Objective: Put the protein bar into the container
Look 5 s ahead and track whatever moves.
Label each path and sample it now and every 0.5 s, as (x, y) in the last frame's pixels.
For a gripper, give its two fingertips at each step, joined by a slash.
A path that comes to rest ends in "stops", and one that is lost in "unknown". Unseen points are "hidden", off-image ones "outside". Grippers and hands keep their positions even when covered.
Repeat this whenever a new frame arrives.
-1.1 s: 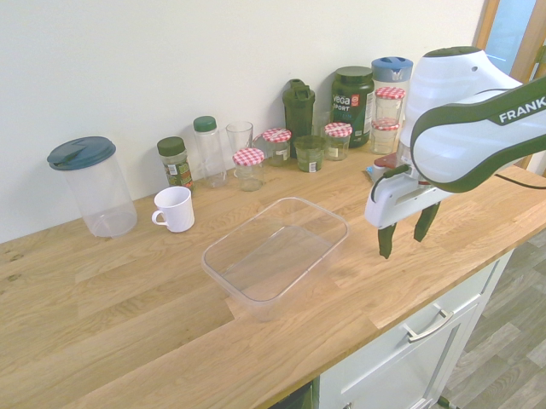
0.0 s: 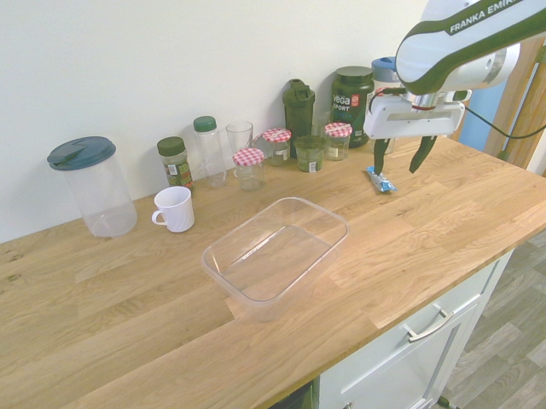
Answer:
blue and white wrapped protein bar: (380, 179) (380, 179) (380, 179) (380, 179) (378, 180) (376, 180) (375, 179) (374, 162) (351, 158) (305, 198) (291, 224)
robot gripper: (378, 175)/(411, 173) (367, 162)/(399, 162) (361, 170)/(392, 170) (354, 180)/(385, 177) (355, 182)/(383, 178) (363, 182)/(379, 178) (367, 180)/(378, 177) (364, 162)/(376, 159) (340, 160)/(351, 154) (295, 201)/(305, 192) (280, 228)/(290, 218)

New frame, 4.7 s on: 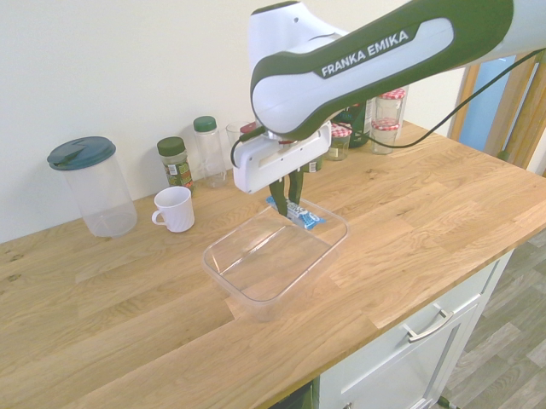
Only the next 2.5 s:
blue and white wrapped protein bar: (295, 212) (289, 231) (294, 238) (294, 241) (294, 244) (293, 246)
robot gripper: (284, 216)/(293, 206) (278, 234)/(288, 224) (283, 241)/(292, 232) (283, 244)/(295, 233) (281, 245)/(297, 233) (278, 246)/(299, 233)

